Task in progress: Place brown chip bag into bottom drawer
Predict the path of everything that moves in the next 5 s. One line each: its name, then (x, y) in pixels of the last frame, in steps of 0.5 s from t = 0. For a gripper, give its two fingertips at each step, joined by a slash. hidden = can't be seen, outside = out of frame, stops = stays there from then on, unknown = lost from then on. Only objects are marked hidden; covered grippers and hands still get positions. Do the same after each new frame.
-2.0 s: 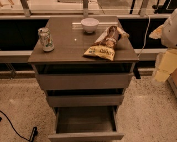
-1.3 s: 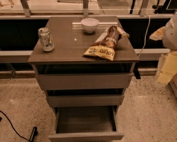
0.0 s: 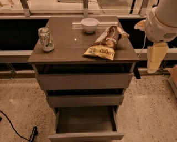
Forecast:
brown chip bag: (106, 44) (106, 44) (106, 44) (106, 44) (106, 45) (110, 44) (118, 36) (131, 45) (141, 67) (138, 72) (134, 78)
robot gripper: (134, 28)/(150, 72) (121, 23)/(143, 62) (110, 24)/(134, 56) (103, 30)/(125, 53) (102, 39)/(115, 51) (105, 37)/(116, 46) (111, 27)/(121, 36) (123, 34)/(132, 45) (137, 54)/(142, 67) (135, 60)/(139, 72) (134, 66)/(137, 78)

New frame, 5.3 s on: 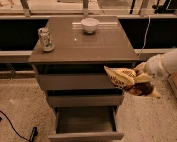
brown chip bag: (132, 82) (122, 91) (112, 100) (105, 106) (105, 108) (104, 113) (103, 119) (102, 119) (101, 120) (100, 122) (99, 124)
robot gripper: (133, 70)/(135, 82) (123, 81)/(125, 91) (114, 91)/(115, 101) (107, 98)/(109, 107) (107, 100)/(108, 109) (107, 106)/(107, 114) (106, 112)/(106, 120) (105, 113)/(104, 120) (103, 113)/(102, 121) (102, 113)/(101, 122) (100, 113)/(99, 123)

